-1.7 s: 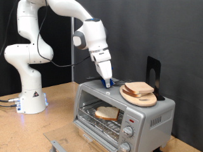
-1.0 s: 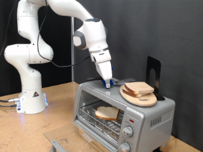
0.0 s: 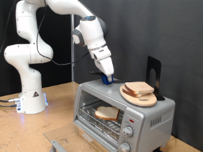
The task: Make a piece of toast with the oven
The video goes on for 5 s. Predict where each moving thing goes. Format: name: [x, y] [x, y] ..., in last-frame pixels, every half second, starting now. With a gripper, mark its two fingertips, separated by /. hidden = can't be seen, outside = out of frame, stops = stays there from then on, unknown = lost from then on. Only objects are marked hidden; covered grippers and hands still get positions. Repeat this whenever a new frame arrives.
gripper: [110, 81]/[105, 76] [107, 79]/[103, 75] [107, 78]/[103, 74] [109, 76]/[106, 72] [112, 73]/[108, 69] [111, 71]/[107, 66] [106, 63]/[102, 59] [89, 59]/[84, 54] [79, 57]/[76, 53] [65, 61]/[64, 55] [57, 64]/[56, 56]

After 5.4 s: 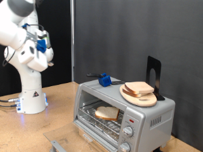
gripper: [52, 63]/[50, 49] [50, 64]/[49, 49] [35, 76]/[39, 59] [26, 83]/[30, 64] [20, 98]/[28, 79] [9, 125]/[23, 107] [9, 127]/[22, 108] [12, 143]/[26, 126] [28, 149]/[40, 131] [40, 148]/[51, 131] [49, 136]/[56, 117]

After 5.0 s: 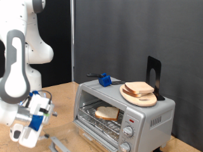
glass oven door with grey handle: [78, 141] [79, 137] [78, 142] [78, 142] [78, 142] [78, 142] [79, 141] [81, 134] [85, 127] [89, 122] [92, 120]
gripper: [49, 136]/[56, 117] [48, 119]/[53, 100] [43, 116]/[51, 97] [24, 135]/[38, 118] [26, 150]/[40, 133] [42, 146]/[52, 128] [51, 136]/[58, 118] [57, 122]/[62, 103] [62, 108]/[66, 89] [68, 100]/[71, 82] [75, 102]/[80, 83]

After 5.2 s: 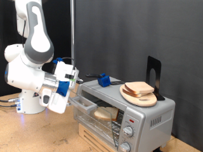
glass oven door with grey handle: [94, 119] [100, 116] stops
gripper: [76, 102]/[82, 84] [80, 105]/[86, 87] [72, 104]/[77, 85] [61, 104]/[67, 85] [55, 111]/[62, 91] [59, 120]/[66, 99] [66, 124]/[72, 103] [72, 131]/[78, 109] [83, 139]/[88, 116] [91, 151]/[97, 126] outside/[104, 137]

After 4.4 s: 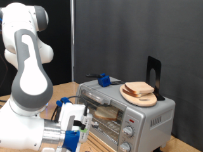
gripper: outside/[97, 129] outside/[102, 134] outside/[111, 148] outside/[117, 151] outside/[125, 144] outside/[127, 140] outside/[127, 141] outside/[127, 143] [125, 150]/[126, 144] [125, 151]/[126, 145] outside/[126, 148]

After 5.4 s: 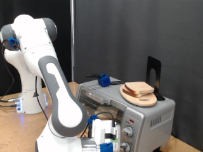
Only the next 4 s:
gripper: outside/[125, 148] [121, 151]/[122, 146] outside/[123, 138] outside/[124, 140] outside/[126, 141] outside/[125, 144] [123, 150]/[123, 147] stops

